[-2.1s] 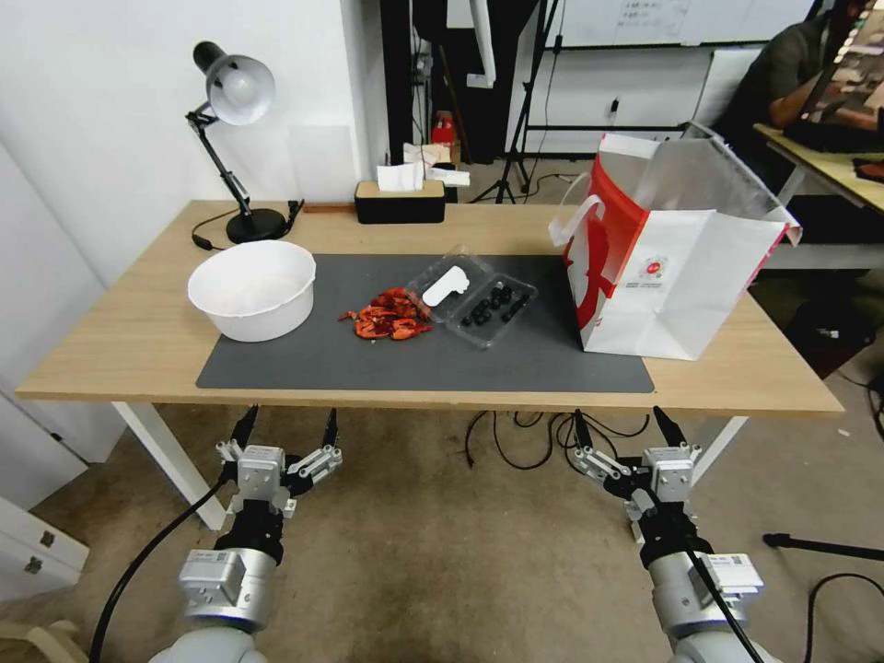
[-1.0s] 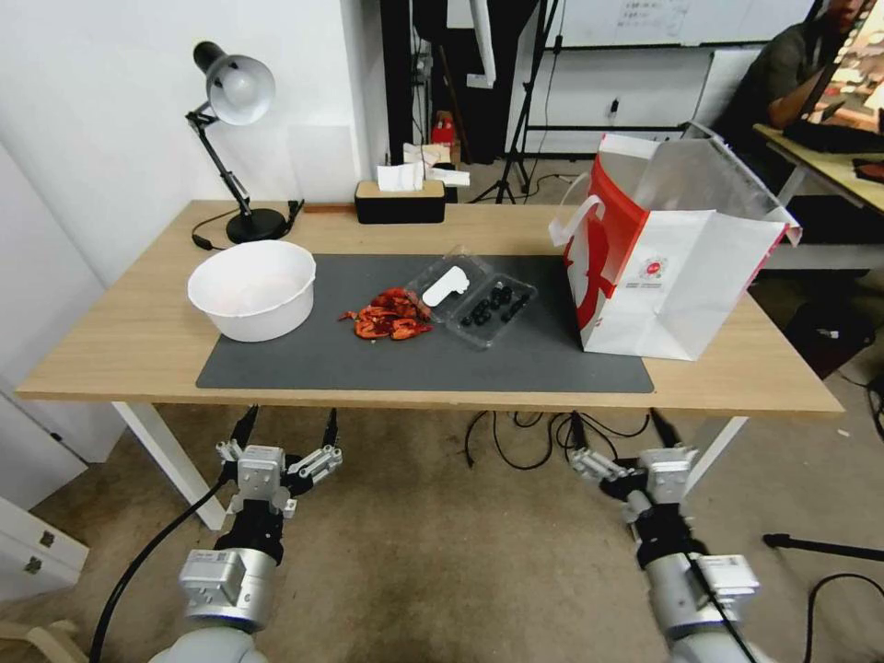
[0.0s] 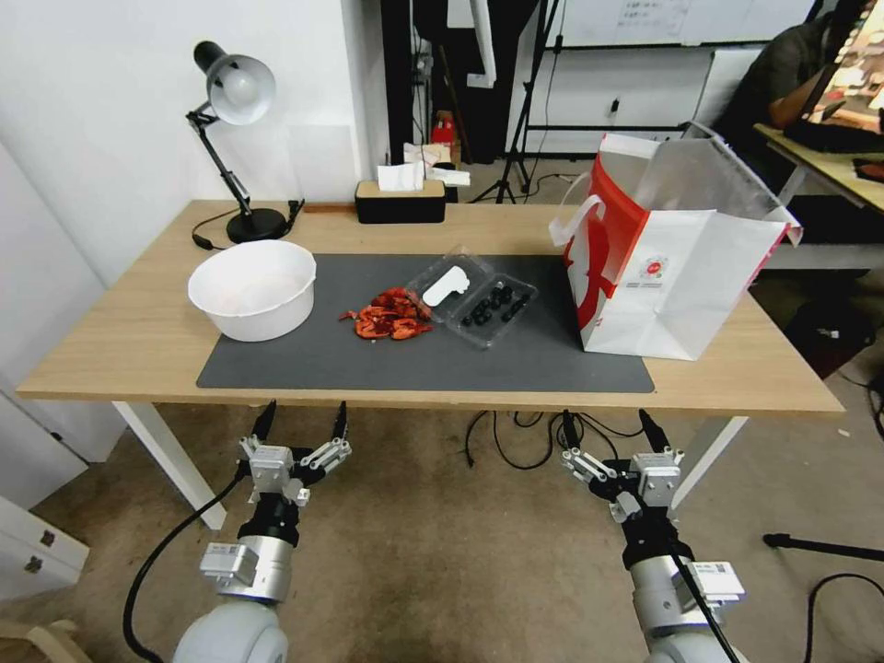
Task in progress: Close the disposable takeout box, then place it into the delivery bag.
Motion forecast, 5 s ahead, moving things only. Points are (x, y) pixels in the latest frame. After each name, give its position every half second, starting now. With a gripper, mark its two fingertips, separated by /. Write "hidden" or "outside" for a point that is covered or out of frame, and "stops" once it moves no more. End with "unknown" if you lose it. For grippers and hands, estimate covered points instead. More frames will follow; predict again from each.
robot's left gripper: (276, 400)/(342, 402) (285, 383)/(349, 388) (314, 384)/(375, 392) (308, 387)/(368, 394) (302, 396)/(361, 400) (299, 400)/(359, 403) (300, 402)/(361, 406) (299, 406)/(361, 410) (299, 410)/(362, 414) stops
robot's right gripper: (641, 408)/(568, 409) (641, 408)/(570, 405) (631, 375)/(573, 370) (590, 326)/(542, 325) (490, 319)/(446, 322) (463, 340)/(420, 332) (478, 348)/(437, 334) (493, 345)/(453, 330) (487, 352)/(448, 339) (479, 343)/(440, 328) (488, 338)/(450, 321)

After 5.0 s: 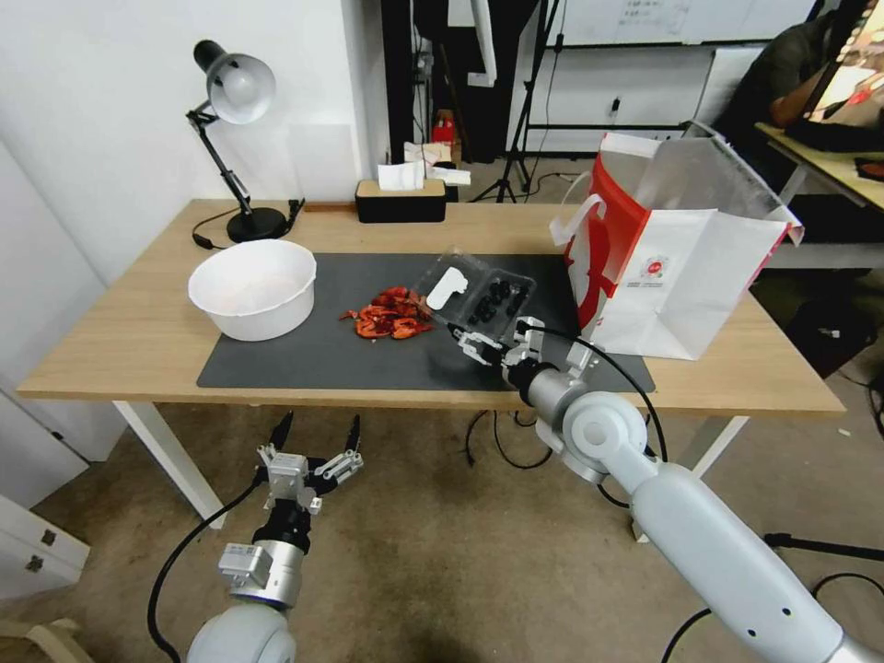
robot's left gripper: (293, 412)/(356, 416) (300, 411)/(362, 416) (300, 411)/(362, 416) (297, 413)/(359, 418) (299, 414)/(362, 419) (300, 410)/(362, 416) (301, 405)/(363, 411) (307, 395)/(368, 400) (310, 396)/(371, 400) (327, 361)/(379, 351) (472, 347)/(512, 317)
robot's right gripper: (488, 338)/(450, 321) (518, 339)/(480, 321) (497, 347)/(460, 334) (501, 332)/(465, 315) (519, 326)/(483, 309) (533, 326)/(498, 307) (544, 339)/(507, 322) (735, 378)/(647, 381) (704, 425)/(630, 419) (677, 421)/(609, 419) (677, 421)/(608, 420)

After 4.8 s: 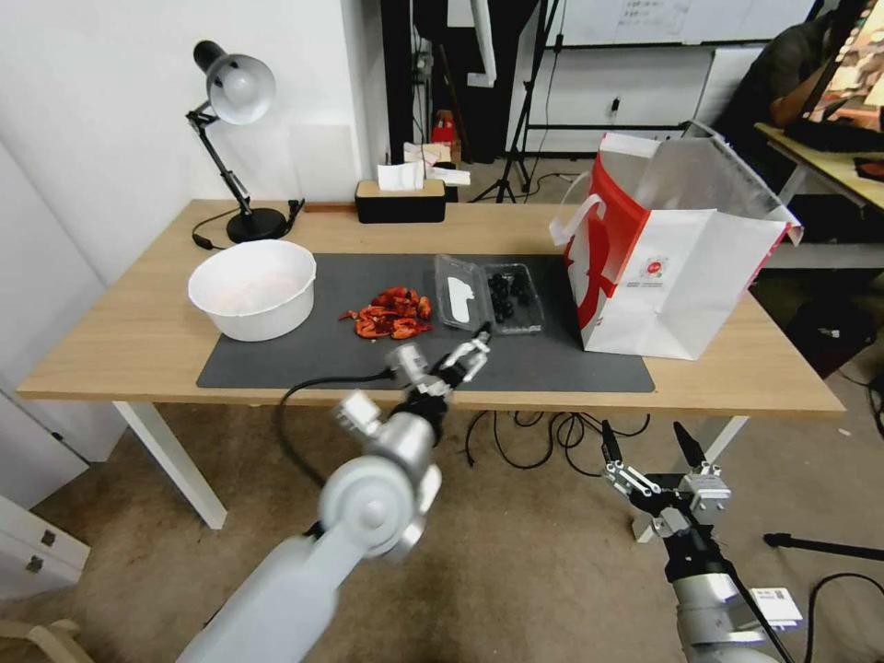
clear plastic takeout box: (489, 294) (489, 294) (489, 294) (489, 294) (490, 293) (505, 287) (509, 287) stops
robot's left gripper: (445, 354)/(479, 324) (474, 346)/(514, 315) (479, 347)/(517, 314) (476, 342)/(513, 308) (478, 329)/(512, 293) (484, 312)/(517, 276) (497, 297)/(531, 263) (515, 295)/(558, 273) (516, 299)/(538, 296) (528, 306)/(528, 306) (527, 306)/(527, 306)
robot's right gripper: (675, 420)/(607, 419) (679, 420)/(609, 419) (682, 419)/(611, 419) (683, 422)/(612, 421) (680, 422)/(610, 422) (676, 423)/(606, 423) (675, 426)/(605, 425) (679, 427)/(608, 426) (677, 420)/(607, 419) (678, 406)/(612, 401) (665, 375)/(619, 354)

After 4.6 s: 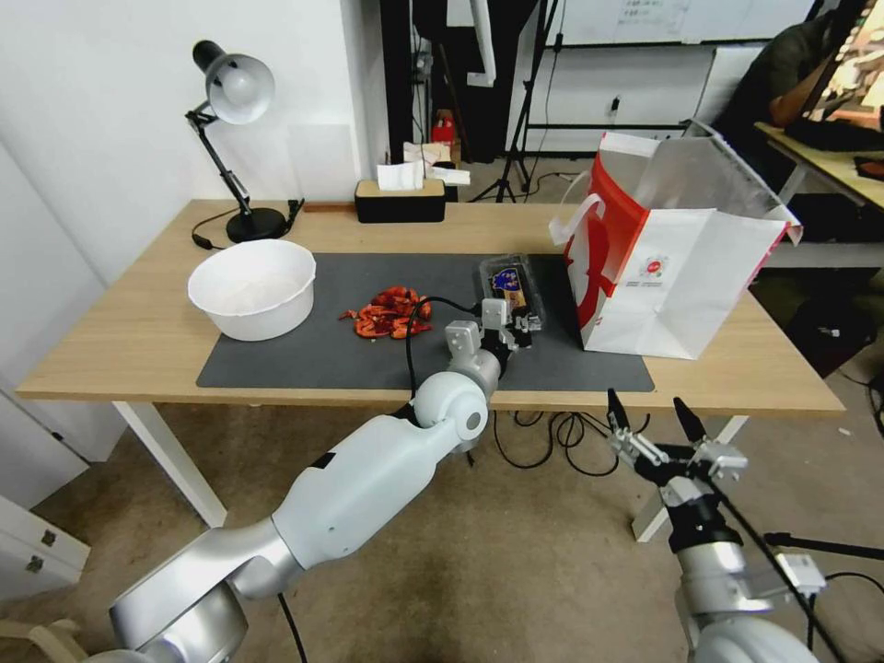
robot's right gripper: (677, 398)/(614, 390) (654, 373)/(614, 348) (591, 368)/(564, 337) (585, 342)/(557, 312) (590, 316)/(561, 285) (587, 301)/(556, 270) (588, 307)/(552, 279) (568, 310)/(532, 284) (555, 305)/(518, 279) (550, 290)/(511, 266) (546, 295)/(504, 276)

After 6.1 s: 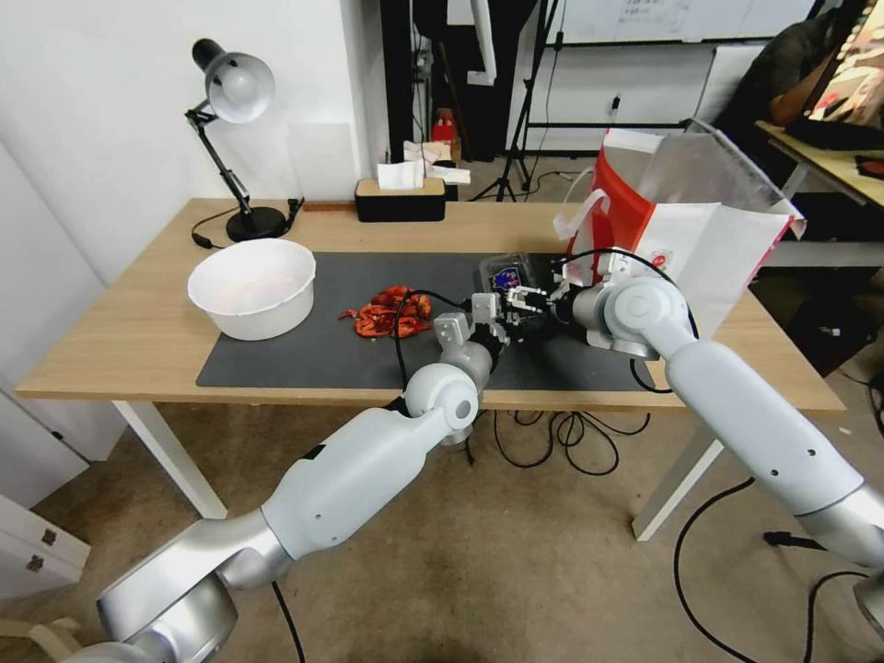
clear plastic takeout box: (511, 293) (511, 293) (511, 293) (511, 293) (511, 293) (504, 293) (498, 293) (501, 292) (503, 292) (501, 289) (479, 278)
robot's left gripper: (520, 303)/(521, 303) (525, 302)/(525, 302) (523, 302)/(523, 302) (522, 302)/(523, 302) (522, 302)/(522, 302) (519, 300)/(519, 300) (521, 300)/(522, 300) (515, 296)/(515, 296) (500, 297)/(500, 297) (451, 317)/(451, 317) (378, 349)/(403, 345)
robot's right gripper: (546, 306)/(502, 292) (553, 305)/(510, 291) (547, 304)/(504, 291) (538, 302)/(495, 289) (541, 304)/(498, 291) (527, 303)/(493, 291) (518, 299)/(507, 295) (518, 298)/(518, 298) (522, 295)/(522, 295) (521, 292)/(520, 292) (497, 266)/(497, 266)

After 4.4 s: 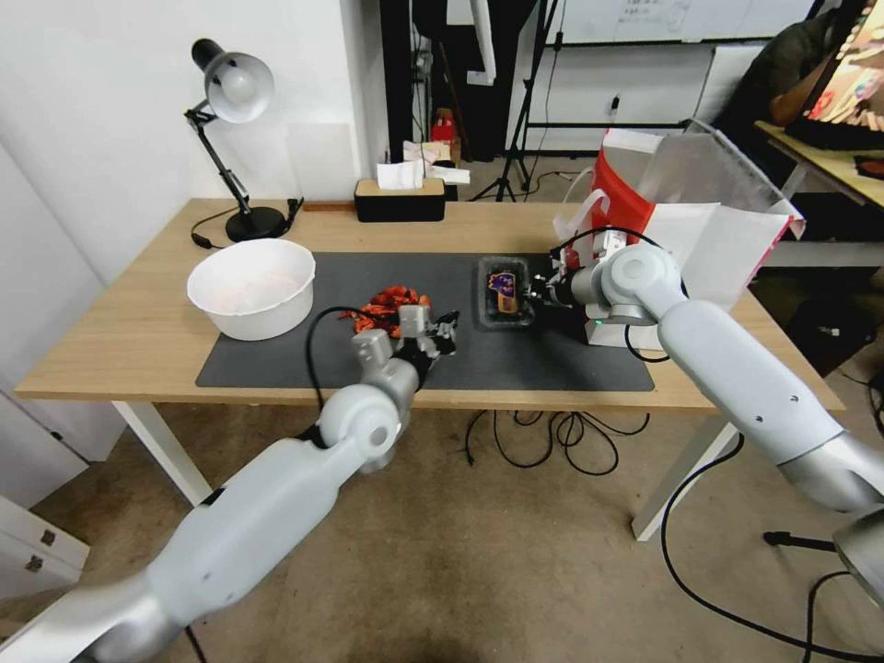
clear plastic takeout box: (506, 291) (484, 280) (488, 199) (604, 97) (687, 86) (720, 112) hidden hidden hidden hidden hidden
robot's left gripper: (456, 313)/(457, 313) (395, 347)/(414, 344) (334, 368)/(381, 358) (321, 392)/(371, 380) (323, 388)/(373, 376) (330, 388)/(380, 376) (331, 389)/(381, 377) (338, 385)/(387, 374) (313, 370)/(367, 364) (268, 364)/(329, 368) (253, 394)/(314, 399)
robot's right gripper: (523, 294)/(523, 294) (502, 271)/(502, 271) (505, 192)/(505, 192) (624, 92)/(624, 92) (710, 84)/(710, 84) (729, 125)/(729, 125) (744, 143)/(712, 136) (774, 158)/(707, 143) (691, 166)/(629, 164) (671, 338)/(606, 343) (674, 413)/(607, 413)

